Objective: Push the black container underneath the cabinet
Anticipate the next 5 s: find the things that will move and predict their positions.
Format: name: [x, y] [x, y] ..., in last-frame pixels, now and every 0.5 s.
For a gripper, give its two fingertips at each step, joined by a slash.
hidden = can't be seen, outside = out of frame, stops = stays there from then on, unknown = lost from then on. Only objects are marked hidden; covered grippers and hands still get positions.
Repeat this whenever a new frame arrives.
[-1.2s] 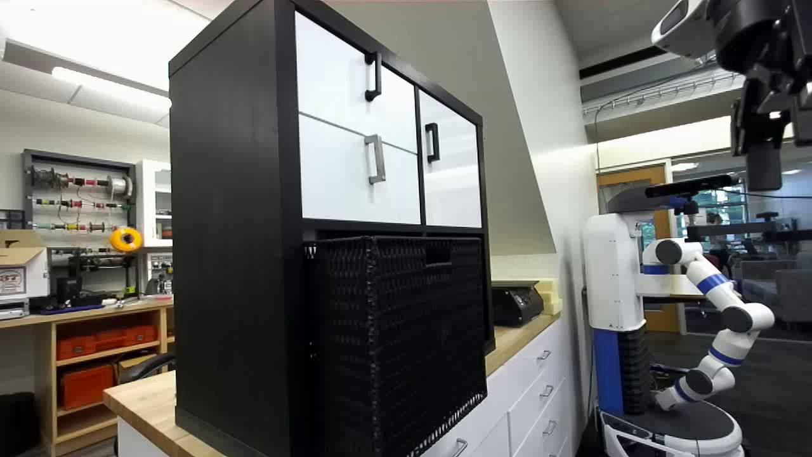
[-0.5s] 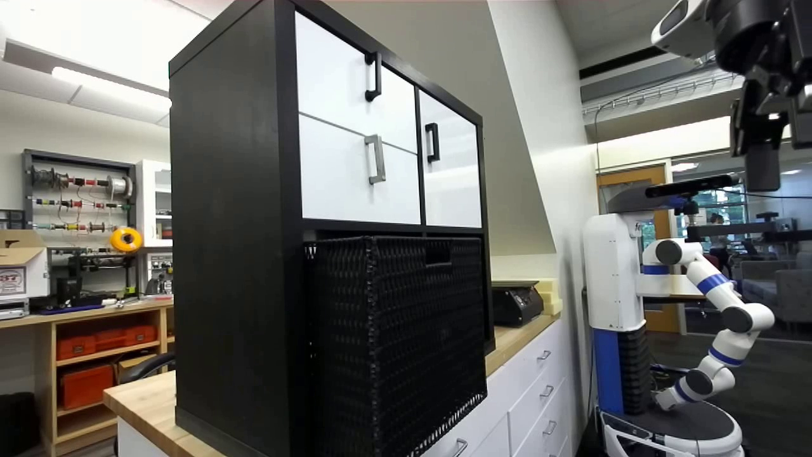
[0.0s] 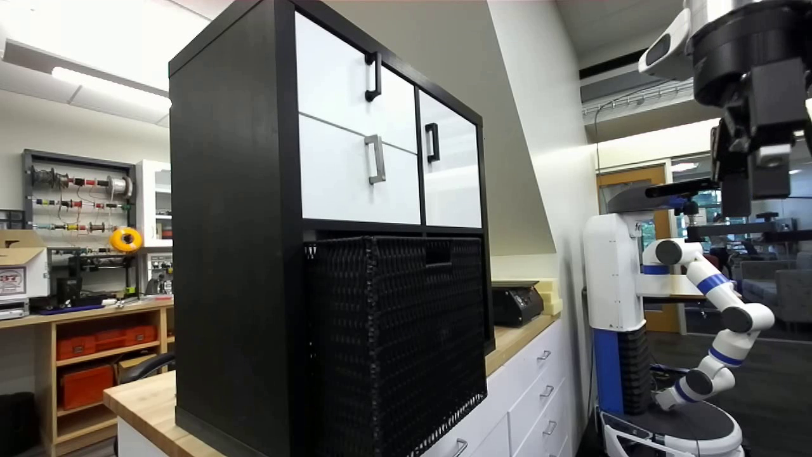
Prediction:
black woven basket: [384, 340] [384, 340] [384, 340] [384, 340] [384, 340] [384, 340] [384, 340] [381, 340] [372, 338] [353, 335] [347, 335]
gripper: [739, 216]/[769, 199] [655, 260]/[664, 268] [593, 286]/[591, 302] [581, 292]/[578, 308] [583, 296]/[579, 313] [552, 319]/[543, 340] [510, 322]/[497, 343] [473, 305]/[458, 324] [455, 309]/[438, 328] [432, 312]/[413, 331] [419, 312]/[399, 330]

